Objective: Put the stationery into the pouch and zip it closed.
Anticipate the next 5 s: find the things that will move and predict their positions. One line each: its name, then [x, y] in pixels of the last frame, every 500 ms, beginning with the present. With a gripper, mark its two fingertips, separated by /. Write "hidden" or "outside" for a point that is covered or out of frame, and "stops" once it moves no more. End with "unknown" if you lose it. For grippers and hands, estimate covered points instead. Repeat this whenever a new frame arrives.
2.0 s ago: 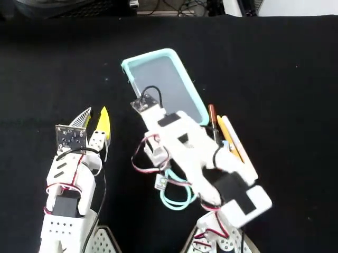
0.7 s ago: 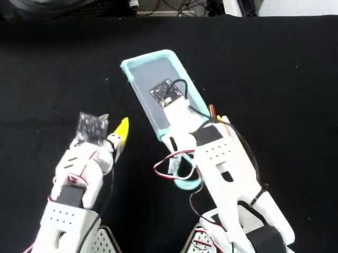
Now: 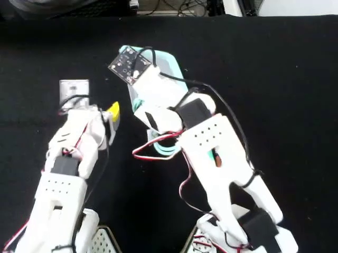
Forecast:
teal mesh zipper pouch: [158, 82] [158, 82] [159, 83] [159, 83] [160, 82] [160, 81] [159, 78] [156, 74] [148, 85] [138, 94] [133, 85]
left gripper: [96, 102]/[117, 102] [108, 106]/[133, 110] [108, 102]/[133, 105] [110, 100]/[135, 102] [114, 99]/[138, 104] [114, 95]/[138, 100] [116, 93]/[136, 96] [118, 92]/[131, 94] [109, 93]/[116, 94] [96, 93]/[100, 94] [89, 90]/[95, 92]
right gripper: [163, 108]/[167, 105] [162, 106]/[165, 104] [162, 106]/[165, 103] [162, 105]/[165, 103] [162, 105]/[166, 103] [162, 105]/[166, 102] [163, 105]/[166, 102] [162, 104]/[166, 102] [168, 108]/[172, 105] [174, 103]/[178, 100] [175, 81]/[178, 78]

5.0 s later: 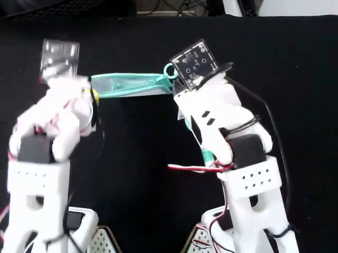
teal mesh zipper pouch: [133, 85] [135, 84] [134, 81] [132, 87] [132, 87] [132, 95] [132, 102] [133, 104] stops
left gripper: [89, 90]/[95, 92] [100, 80]/[106, 80] [98, 77]/[102, 77] [97, 86]/[101, 87] [96, 87]/[100, 88] [98, 95]/[102, 96] [100, 103]/[104, 104] [101, 107]/[106, 108] stops
right gripper: [175, 81]/[178, 78] [175, 79]/[179, 76] [175, 79]/[179, 76] [183, 91]/[201, 82] [184, 95]/[203, 85] [174, 103]/[199, 90] [165, 110]/[196, 94] [181, 120]/[206, 108] [195, 133]/[213, 125] [196, 139]/[212, 133] [194, 143]/[208, 138]

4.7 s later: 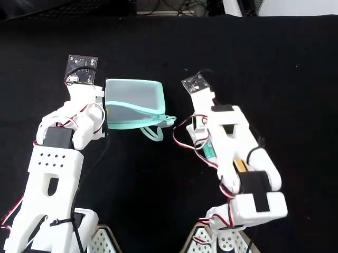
green and white glue stick: [206, 149] [204, 156] [202, 164] [200, 165] [182, 146] [137, 122] [127, 113] [139, 101] hidden hidden [196, 161]
right gripper: [196, 140]/[211, 134] [193, 146]/[206, 140] [189, 151]/[201, 147] [188, 152]/[198, 147] [167, 137]/[179, 128] [115, 120]/[129, 103] [106, 110]/[120, 94] [122, 93]/[137, 82] [154, 112]/[168, 103] [186, 131]/[198, 123] [187, 146]/[198, 141]

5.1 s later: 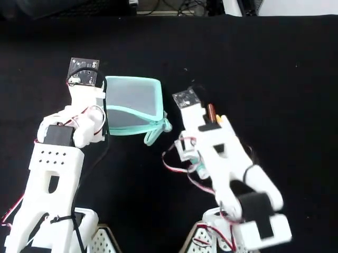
green and white glue stick: [196, 161] [197, 160] [198, 160] [192, 143] [186, 126] [162, 119] [126, 118] [127, 114] [134, 107] [130, 92] [127, 84]
right gripper: [185, 149]/[196, 144] [185, 148]/[196, 143] [185, 148]/[196, 142] [180, 135]/[192, 127] [174, 123]/[187, 112] [148, 118]/[161, 105] [110, 118]/[122, 104] [111, 112]/[123, 99] [123, 121]/[141, 102] [164, 116]/[188, 102] [193, 113]/[215, 105]

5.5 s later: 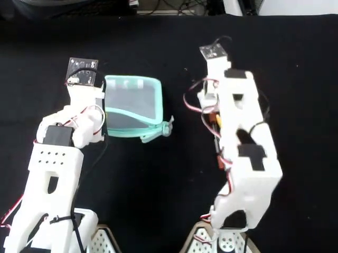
brown-capped marker: [215, 135] [215, 135] [215, 132] [192, 128] [157, 126] [131, 121] [121, 117] [123, 115] [126, 103] stops
right gripper: [206, 115]/[220, 111] [206, 115]/[217, 112] [206, 107]/[213, 105] [178, 109]/[188, 101] [144, 120]/[155, 109] [124, 124]/[133, 113] [116, 126]/[123, 115] [122, 136]/[130, 120] [146, 131]/[160, 108] [214, 111]/[232, 108] [217, 126]/[229, 120]

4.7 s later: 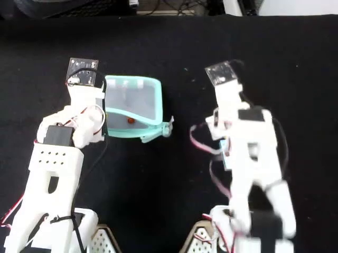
yellow pen: hidden [232, 147] [232, 147] [232, 146] [230, 143] [232, 146] [233, 147] [228, 147] [210, 150] [202, 165] [203, 166]
right gripper: [218, 125]/[232, 121] [217, 126]/[227, 120] [215, 125]/[224, 119] [216, 125]/[222, 120] [212, 122]/[217, 118] [214, 126]/[222, 120] [218, 127]/[224, 122] [212, 127]/[218, 123] [196, 126]/[202, 123] [188, 139]/[194, 136] [188, 140]/[195, 137]

